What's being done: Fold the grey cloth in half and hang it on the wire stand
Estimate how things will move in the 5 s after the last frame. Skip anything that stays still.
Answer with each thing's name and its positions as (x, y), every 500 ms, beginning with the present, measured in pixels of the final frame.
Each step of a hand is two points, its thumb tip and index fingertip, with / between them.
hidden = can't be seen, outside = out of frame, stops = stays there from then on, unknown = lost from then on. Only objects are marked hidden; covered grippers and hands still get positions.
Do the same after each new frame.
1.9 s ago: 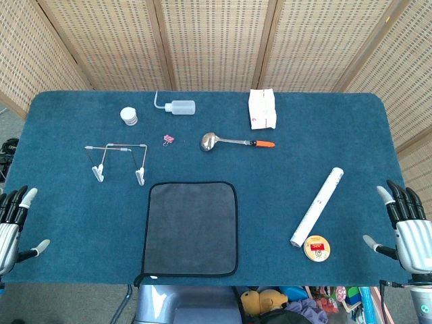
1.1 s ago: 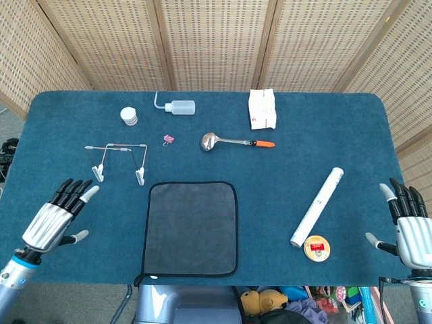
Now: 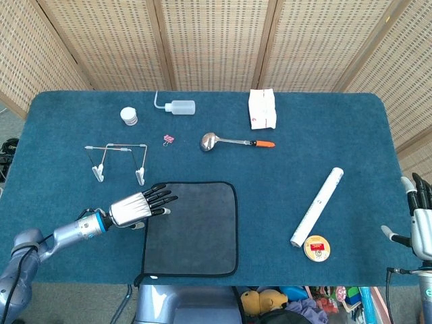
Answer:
grey and blue cloth: (191, 229) (191, 229) (191, 229) (191, 229) (191, 229) (192, 229) (193, 229) (196, 229) (203, 229) (208, 228) (212, 228)
left hand: (144, 225)/(169, 211) (145, 225)/(171, 213) (146, 227)/(169, 217) (149, 228)/(168, 220) (151, 228)/(167, 222) (152, 228)/(165, 224) (156, 227)/(167, 224) (170, 227)/(181, 224) (190, 227)/(200, 225) (210, 227)/(220, 223) (223, 227)/(234, 223)
right hand: (382, 226)/(402, 178) (383, 226)/(404, 178) (383, 227)/(404, 178) (383, 227)/(404, 178) (383, 227)/(404, 178) (383, 227)/(404, 178) (383, 228)/(403, 178) (384, 228)/(405, 178) (385, 228)/(408, 178) stops

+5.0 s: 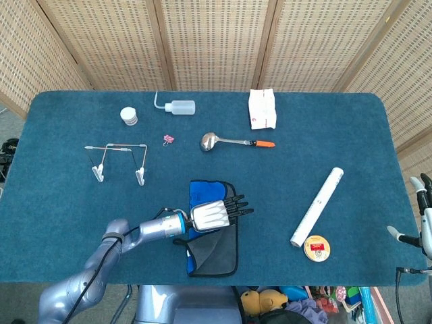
left hand: (223, 227)/(234, 223) (225, 228)/(250, 219) (217, 225)/(250, 213) (192, 224)/(214, 217) (179, 240)/(200, 234) (180, 244)/(200, 238) (183, 243)/(199, 239) (185, 242)/(197, 240) (195, 242)/(204, 241) (215, 248)/(225, 246) (236, 260)/(246, 258)

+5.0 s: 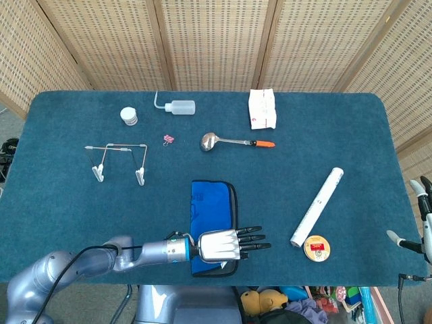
left hand: (236, 260)/(246, 258) (242, 266)/(274, 263) (231, 228)/(262, 213) (203, 194)/(219, 173) (195, 189)/(207, 168) (195, 190)/(205, 170) (195, 191)/(204, 175) (194, 192)/(199, 181) (194, 193)/(196, 186) (194, 193)/(196, 186) (195, 184)/(197, 178)

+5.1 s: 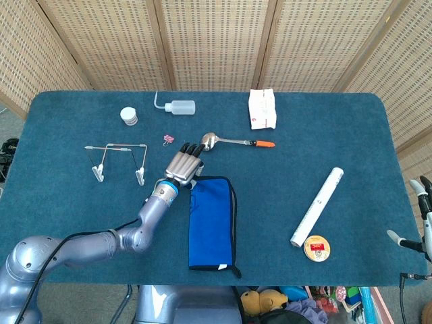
grey and blue cloth: (213, 223) (203, 190) (181, 152) (142, 136) (112, 144) (100, 151) (96, 161) (103, 166) (103, 167) (113, 155) (112, 156)
left hand: (195, 182)/(197, 176) (187, 154)/(189, 147) (160, 127)/(162, 118) (118, 118)/(120, 108) (78, 129)/(81, 119) (59, 145)/(62, 135) (53, 170)/(56, 161) (70, 187)/(74, 178) (72, 192)/(72, 143) (51, 201)/(45, 148) (44, 230)/(31, 178)
right hand: (388, 231)/(411, 180) (387, 231)/(410, 180) (384, 232)/(405, 181) (380, 235)/(399, 183) (377, 238)/(397, 186) (375, 241)/(394, 188) (375, 244)/(395, 191) (376, 246)/(396, 193) (374, 247)/(394, 194) stops

